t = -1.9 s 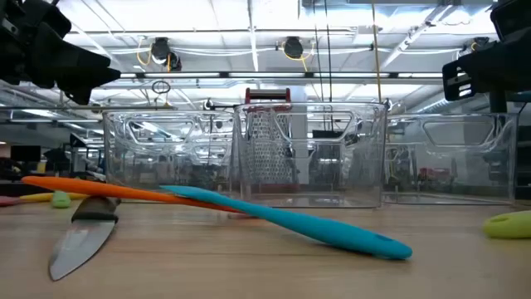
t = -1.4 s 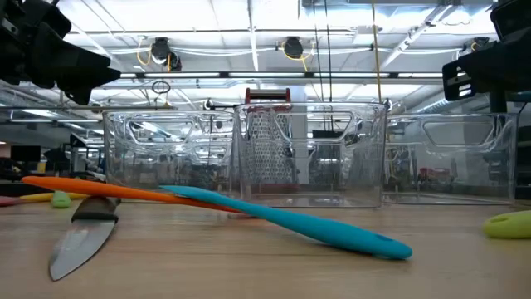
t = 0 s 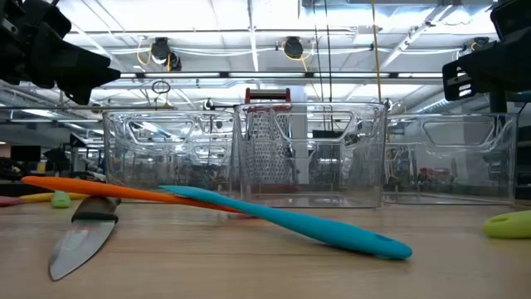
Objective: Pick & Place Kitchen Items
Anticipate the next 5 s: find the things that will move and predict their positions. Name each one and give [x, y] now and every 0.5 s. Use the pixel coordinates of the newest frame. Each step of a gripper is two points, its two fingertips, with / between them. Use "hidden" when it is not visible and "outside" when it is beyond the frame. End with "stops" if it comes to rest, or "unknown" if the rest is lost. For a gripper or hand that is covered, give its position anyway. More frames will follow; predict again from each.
robot's left gripper: [120, 73]/[109, 62] [120, 73]/[109, 62] [120, 73]/[109, 62] [120, 73]/[109, 62] [120, 73]/[109, 62] [120, 73]/[109, 62] [120, 73]/[109, 62] [120, 73]/[109, 62] [120, 71]/[109, 60] [120, 74]/[111, 60] [120, 76]/[120, 61]

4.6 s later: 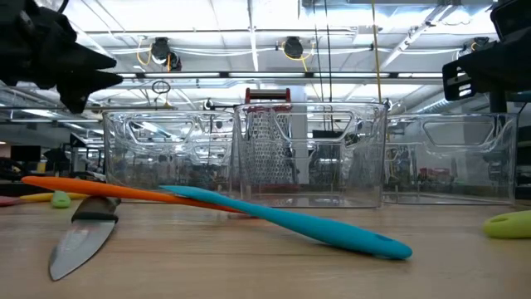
clear plastic bin: [309, 155] [309, 155] [309, 155] [309, 155] [309, 155] [310, 155] [314, 155] [319, 155] stops
robot's left gripper: [123, 78]/[117, 64] [118, 79]/[120, 66] [80, 133]/[92, 128] [86, 145]/[96, 144] [92, 150]/[102, 150] [89, 161]/[107, 163] [95, 168]/[115, 171] [92, 176]/[113, 180] [83, 185]/[100, 190] [95, 182]/[96, 183] [90, 169]/[92, 169]
robot's right gripper: [462, 71]/[461, 71] [461, 68]/[460, 68] [458, 50]/[457, 50] stops

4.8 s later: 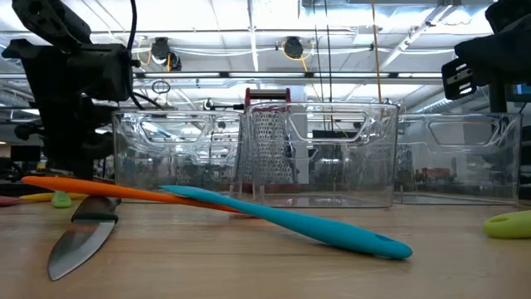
wooden spoon: hidden hidden hidden [197, 66] [188, 37] [179, 8] [178, 2] [193, 5] [216, 11] stops
robot's left gripper: [84, 179]/[87, 180] [108, 139]/[110, 139] [151, 113]/[153, 113] [201, 62]/[202, 59] [224, 15]/[224, 11] outside outside [211, 6]/[211, 6] [210, 21]/[210, 21] stops
robot's right gripper: [457, 48]/[457, 48] [457, 46]/[456, 47] [455, 34]/[455, 35] [449, 14]/[449, 14] outside outside outside outside [340, 23]/[340, 23] [325, 62]/[325, 62] [324, 64]/[324, 64]

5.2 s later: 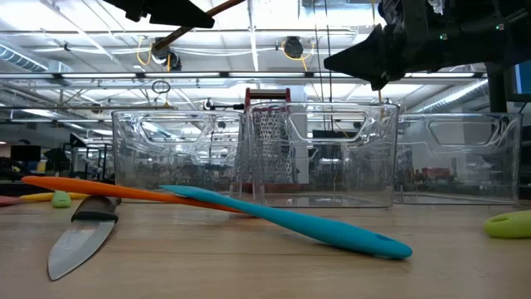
wooden spoon: [216, 11] [216, 11] [213, 10] [224, 13] [261, 13] [286, 14] [293, 16] [293, 15] [293, 17] [292, 22] [293, 32]
robot's left gripper: [210, 21]/[211, 21] [210, 21]/[211, 21] [210, 21]/[211, 21] [220, 16]/[221, 15] [264, 21]/[265, 20] [284, 30]/[286, 28] [289, 22]/[291, 21] [290, 21]/[292, 20] [292, 20]/[294, 18] [286, 31]/[294, 25] [270, 32]/[284, 28]
robot's right gripper: [324, 64]/[324, 64] [325, 49]/[325, 49] [328, 39]/[328, 39] [320, 17]/[320, 18] [309, 12]/[306, 22] [302, 12]/[301, 27] outside/[294, 11] [291, 8]/[291, 17] [291, 8]/[291, 11] [290, 15]/[290, 17] [291, 26]/[292, 28]

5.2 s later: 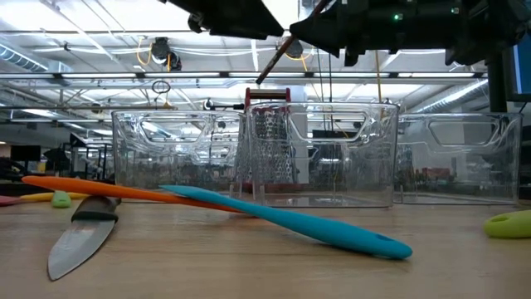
wooden spoon: [294, 37] [332, 53] [370, 69] [403, 85] [413, 103] [423, 121] [421, 117] [417, 108] [412, 98] [426, 125] [431, 126]
robot's left gripper: [264, 36]/[278, 33] [250, 61]/[263, 63] [252, 60]/[265, 60] [260, 56]/[272, 53] [260, 56]/[272, 53] [260, 56]/[272, 53] [260, 56]/[272, 53] [260, 56]/[272, 53] [260, 56]/[272, 53] stops
robot's right gripper: [292, 31]/[293, 33] [321, 39]/[321, 41] [387, 60]/[387, 63] [397, 93]/[397, 96] [412, 133]/[412, 137] [415, 123]/[416, 128] [402, 106]/[403, 112] [413, 94]/[415, 98] [408, 100]/[411, 103] [411, 127]/[415, 130] [415, 128]/[417, 131]

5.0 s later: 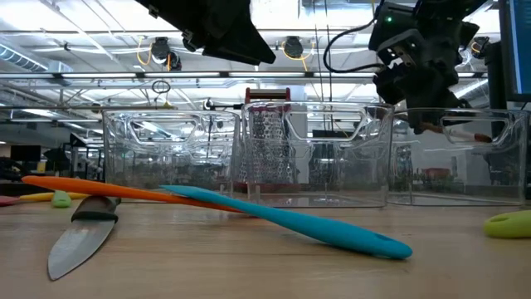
wooden spoon: [431, 126] [442, 126] [447, 131] [447, 139] [445, 148] [444, 153] [443, 153] stops
robot's right gripper: [415, 128]/[417, 131] [425, 125]/[426, 129] [431, 132]/[434, 135] [434, 150]/[437, 154] [424, 152]/[428, 157] [425, 153]/[427, 155] [416, 140]/[416, 140] [416, 128]/[417, 130] [420, 152]/[429, 162] [419, 156]/[427, 166] [419, 167]/[425, 173]

